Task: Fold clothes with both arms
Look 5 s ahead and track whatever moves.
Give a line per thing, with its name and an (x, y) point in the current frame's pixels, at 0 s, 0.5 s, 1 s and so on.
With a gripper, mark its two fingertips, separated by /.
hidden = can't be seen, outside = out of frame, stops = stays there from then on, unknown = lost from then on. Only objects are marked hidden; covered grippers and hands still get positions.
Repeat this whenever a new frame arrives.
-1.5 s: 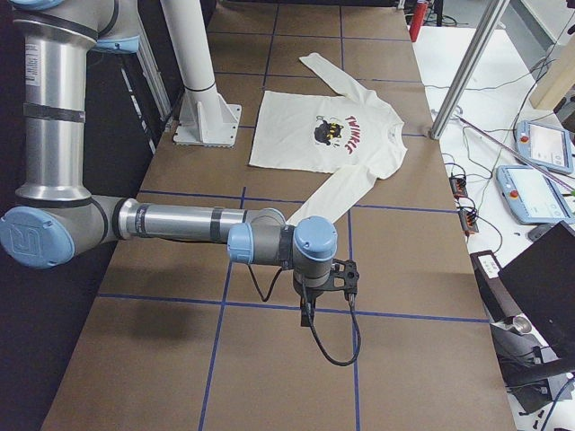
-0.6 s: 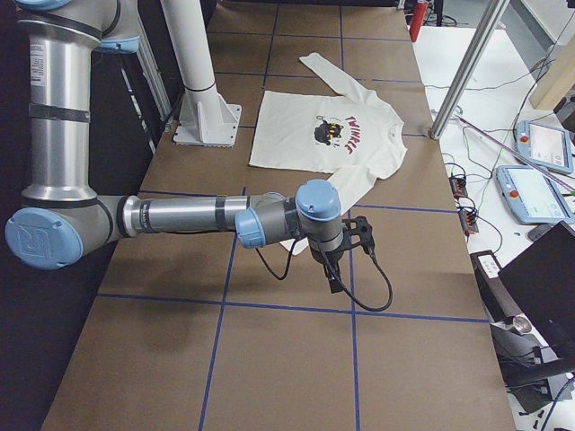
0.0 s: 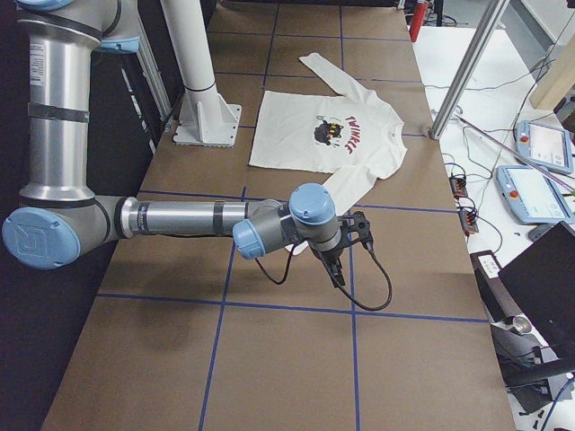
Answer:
robot's right gripper: (331, 250)/(340, 280) (325, 224)/(327, 251) (304, 231)/(305, 253) (299, 241)/(300, 259) (299, 246)/(299, 254) (298, 249)/(298, 253) (297, 246)/(297, 258) (296, 250)/(297, 257) (296, 252)/(296, 255) (299, 243)/(299, 244) (319, 194)/(319, 194)

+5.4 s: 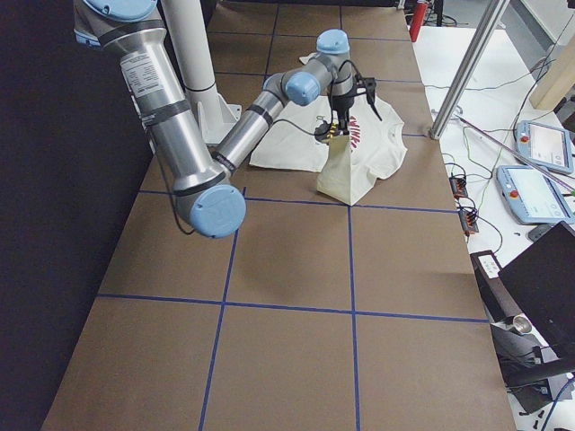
robot's left gripper: outside outside outside outside outside outside (353, 5)/(343, 13) (332, 33)/(321, 40) (315, 50)/(303, 56) (310, 54)/(297, 61) (307, 57)/(298, 62)
robot's right gripper: (347, 132)/(347, 132) (372, 70)/(372, 70) (359, 69)/(359, 69) (359, 66)/(359, 67) (361, 55)/(360, 65) (373, 60)/(369, 74) (385, 104)/(387, 120) (386, 159)/(396, 179) (374, 184)/(384, 204) (368, 185)/(379, 206) (366, 186)/(376, 207)

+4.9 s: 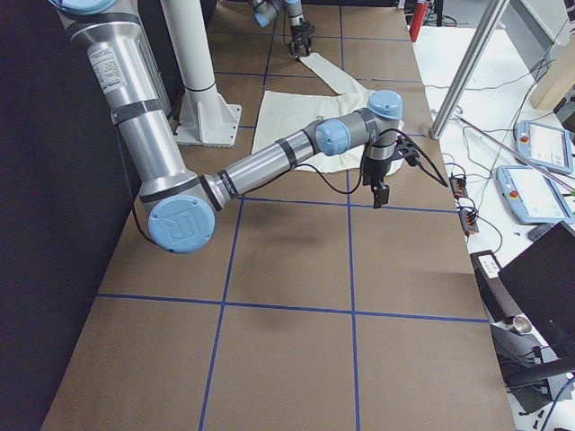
robot's left gripper: (308, 56)/(297, 62) (304, 57)/(302, 59) (312, 55)/(311, 55) (343, 55)/(343, 55) (364, 67)/(364, 67) (360, 106)/(360, 106) (347, 128)/(347, 128) (345, 136)/(345, 136) (349, 129)/(343, 138) (365, 94)/(357, 103) (379, 55)/(367, 65)
robot's right gripper: (366, 186)/(376, 207) (365, 185)/(375, 206) (362, 189)/(372, 211) (360, 194)/(370, 216) (360, 194)/(370, 216) (361, 194)/(370, 215) (361, 194)/(370, 215) (361, 194)/(370, 215) (363, 186)/(374, 207) (366, 156)/(376, 175) (357, 131)/(364, 146)

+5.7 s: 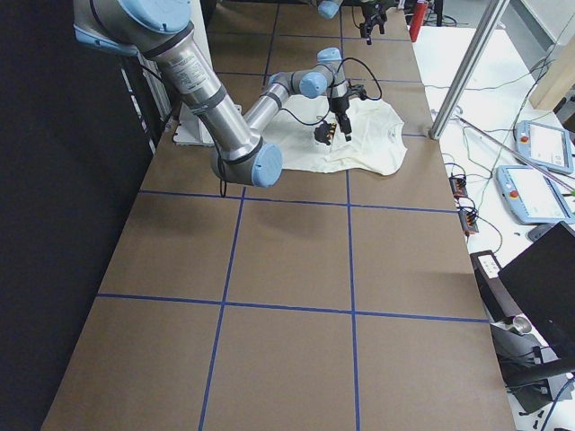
robot's left gripper: (381, 35)/(369, 46) (380, 36)/(368, 46) (379, 37)/(367, 47) (379, 38)/(367, 48) (379, 38)/(367, 48) (379, 38)/(367, 48) (379, 39)/(368, 49) (376, 39)/(366, 48) (346, 43)/(339, 50) (311, 60)/(308, 65) (281, 80)/(281, 85)
robot's right gripper: (344, 132)/(349, 141) (344, 136)/(350, 142) (347, 140)/(351, 144) (343, 144)/(348, 147) (344, 147)/(349, 148) (350, 149)/(353, 149) (358, 156)/(362, 156) (361, 146)/(372, 152) (336, 126)/(341, 140) (300, 122)/(296, 141) (280, 127)/(273, 147)

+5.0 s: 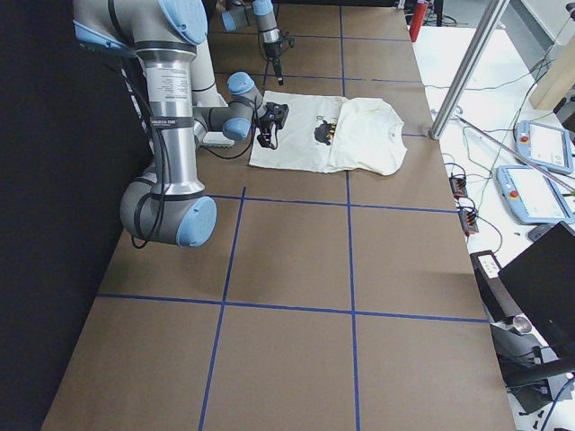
robot's left gripper: (281, 80)/(281, 85) (276, 89)/(276, 94) (273, 90)/(274, 94) (270, 91)/(270, 96) (269, 92)/(269, 96) (269, 92)/(269, 96) (268, 93)/(268, 96) (267, 95)/(267, 95) stops
robot's right gripper: (280, 127)/(273, 147) (279, 129)/(272, 148) (279, 129)/(271, 148) (279, 129)/(271, 148) (279, 130)/(271, 149) (279, 130)/(271, 149) (279, 130)/(271, 149) (278, 132)/(271, 150) (272, 142)/(264, 158) (261, 151)/(253, 164) (257, 159)/(250, 170)

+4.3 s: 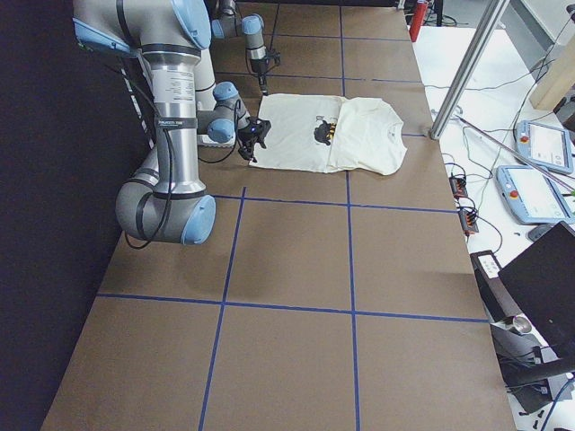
cream long-sleeve shirt: (326, 134) (326, 134) (326, 134) (325, 133) (319, 129) (316, 127) (318, 129) (321, 132) stops
robot's left gripper: (266, 97)/(266, 97) (266, 97)/(266, 97) (266, 97)/(266, 98) (266, 97)/(266, 98) (263, 90)/(263, 90) (255, 53)/(255, 53) (272, 49)/(272, 49) (310, 60)/(309, 60) (333, 73)/(333, 74) (344, 88)/(344, 88) (346, 95)/(346, 95)
robot's right gripper: (265, 149)/(256, 162) (258, 156)/(250, 169) (257, 161)/(251, 170) (255, 165)/(254, 166) (255, 154)/(255, 154) (241, 118)/(241, 118) (255, 113)/(255, 113) (299, 123)/(298, 124) (330, 144)/(330, 144) (340, 162)/(339, 162) (342, 172)/(342, 172)

